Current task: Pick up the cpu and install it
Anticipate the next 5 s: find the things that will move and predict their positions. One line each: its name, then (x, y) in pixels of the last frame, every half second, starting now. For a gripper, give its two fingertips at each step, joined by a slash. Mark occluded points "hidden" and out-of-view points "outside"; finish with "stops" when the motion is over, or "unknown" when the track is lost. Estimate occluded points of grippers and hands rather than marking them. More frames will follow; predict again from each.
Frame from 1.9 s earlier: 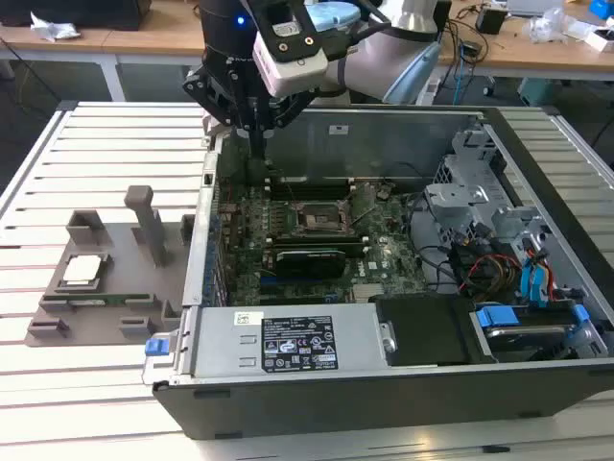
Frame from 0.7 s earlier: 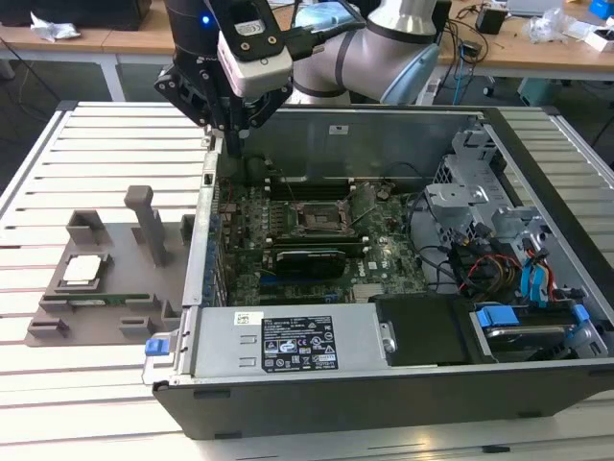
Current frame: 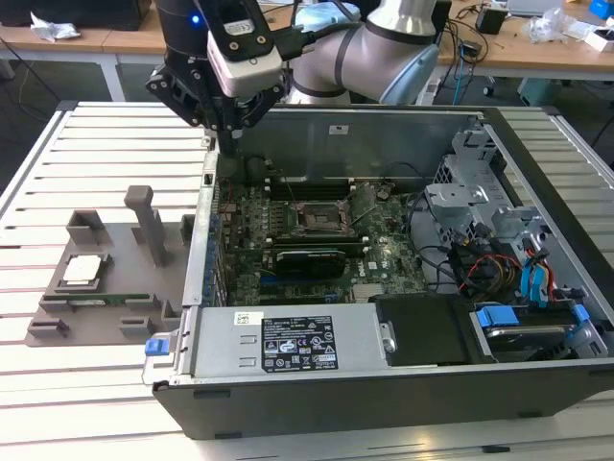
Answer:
gripper: (231, 156)/(231, 156) (226, 156)/(225, 156) (222, 156)/(222, 156) (218, 156)/(217, 156) (213, 156)/(213, 156) (206, 156)/(206, 156) (201, 156)/(200, 156) (196, 156)/(196, 156) (191, 156)/(190, 156) (185, 156)/(185, 156) (181, 156)/(180, 156)

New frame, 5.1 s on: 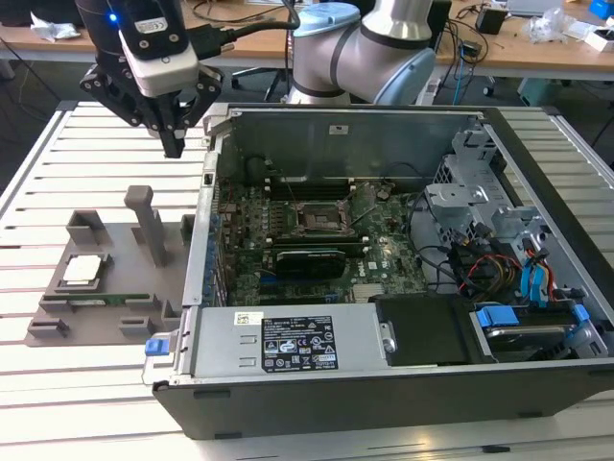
gripper: (180, 156)/(179, 156) (175, 156)/(175, 156) (171, 156)/(170, 156) (167, 157)/(166, 157) (163, 157)/(163, 157) (159, 157)/(159, 157) (155, 157)/(155, 157) (151, 157)/(150, 157) (145, 157)/(145, 157) (139, 157)/(139, 157) (132, 157)/(132, 157)

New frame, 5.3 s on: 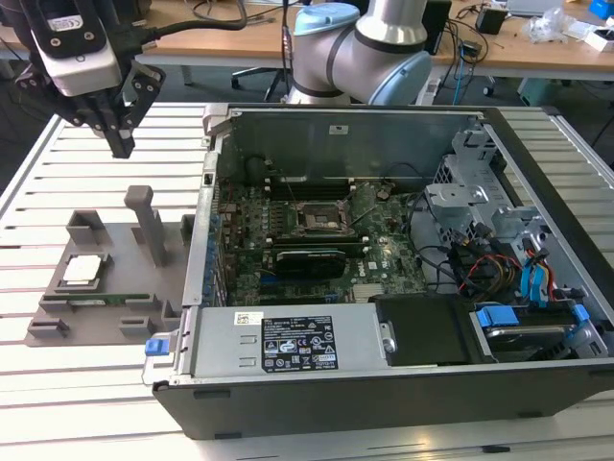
gripper: (130, 157)/(129, 157) (123, 157)/(123, 157) (118, 157)/(117, 157) (112, 157)/(111, 157) (108, 157)/(107, 157) (103, 157)/(102, 157) (97, 157)/(97, 157) (92, 157)/(92, 157) (88, 157)/(88, 157) (82, 157)/(82, 157) (77, 157)/(77, 157)

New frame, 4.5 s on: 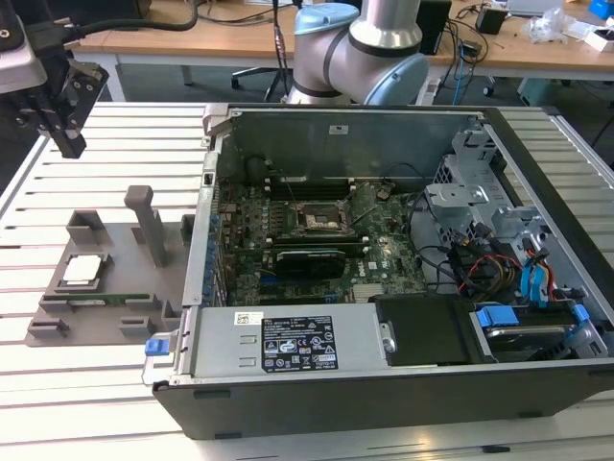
gripper: (82, 157)/(82, 157) (77, 157)/(77, 157) (73, 157)/(73, 157) (68, 157)/(68, 157) (64, 157)/(63, 157) (61, 158)/(60, 157) (57, 158)/(57, 157) (54, 158)/(54, 158) (46, 158)/(46, 158) (40, 158)/(39, 158) (33, 158)/(32, 158)

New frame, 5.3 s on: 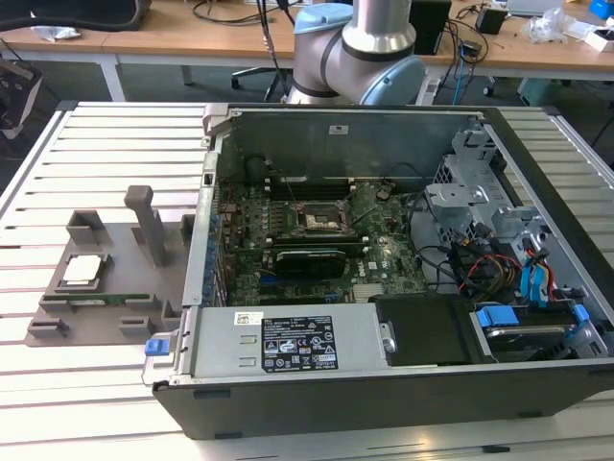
gripper: (27, 158)/(26, 158) (19, 158)/(19, 158) (12, 158)/(12, 158) (6, 158)/(6, 158) (5, 158)/(4, 158) (4, 158)/(4, 158) (4, 158)/(4, 158) (14, 158)/outside (23, 157)/outside (20, 162)/outside (21, 161)/outside

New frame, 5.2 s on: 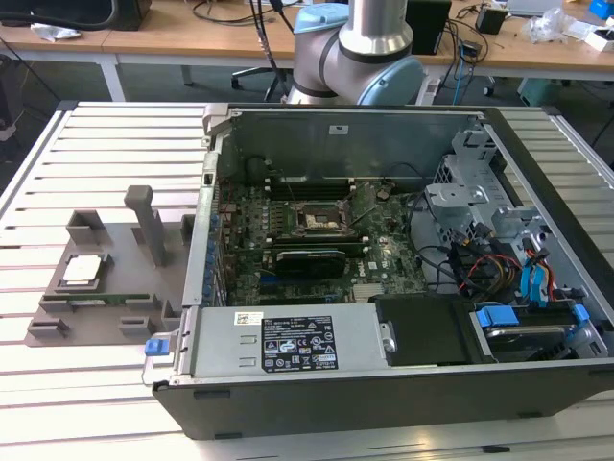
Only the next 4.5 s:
gripper: (21, 161)/outside (23, 160)/outside (26, 159)/outside (27, 160)/outside (29, 164)/outside (30, 166)/outside (31, 168)/outside (32, 169)/outside stops

